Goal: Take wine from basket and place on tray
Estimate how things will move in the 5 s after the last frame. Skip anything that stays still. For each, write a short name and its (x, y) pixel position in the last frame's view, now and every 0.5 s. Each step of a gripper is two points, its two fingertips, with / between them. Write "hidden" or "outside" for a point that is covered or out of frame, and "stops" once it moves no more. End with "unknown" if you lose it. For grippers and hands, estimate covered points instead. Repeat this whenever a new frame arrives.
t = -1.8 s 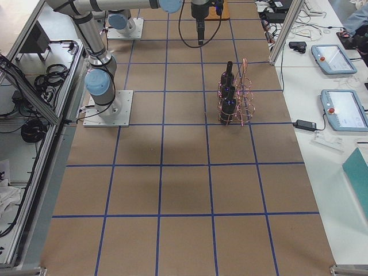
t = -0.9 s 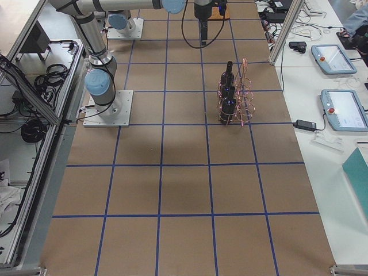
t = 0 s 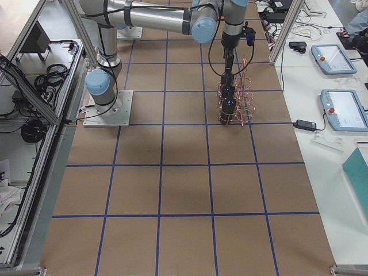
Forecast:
dark wine bottle: (228, 95) (228, 95) (228, 93) (229, 86) (230, 78) (217, 69) (205, 59) (201, 52) (199, 47) (197, 41) (196, 39)
robot's right gripper: (226, 59)/(227, 72) (229, 70)/(230, 82) (229, 75)/(229, 83) (232, 71)/(233, 76) (231, 56)/(232, 61) (214, 48)/(213, 52) (204, 38)/(203, 41) (204, 30)/(202, 34) (202, 27)/(200, 30) (198, 23)/(196, 26) (196, 20)/(194, 23)

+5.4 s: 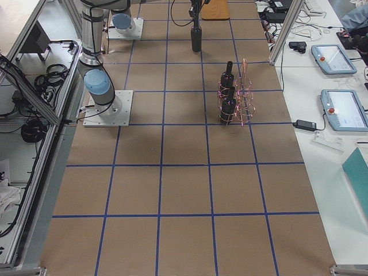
robot's left gripper: outside outside outside outside outside outside outside/(201, 6) (200, 13)/(200, 21) (199, 17)/(199, 25) (198, 20)/(197, 25) (197, 21)/(197, 25)
robot's right gripper: (197, 20)/(195, 23) (197, 20)/(195, 23) (197, 20)/(195, 23) (198, 16)/(193, 22) (200, 7)/(195, 17) (201, 14)/(199, 24) (197, 21)/(198, 31) stops

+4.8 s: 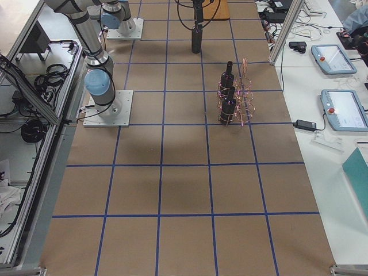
dark wine bottle: (197, 38) (198, 38) (203, 28) (208, 16) (214, 4) (215, 1) stops
robot's left gripper: (197, 21)/(197, 25) (198, 22)/(198, 24) (202, 15)/(202, 18) outside outside outside outside outside outside outside outside

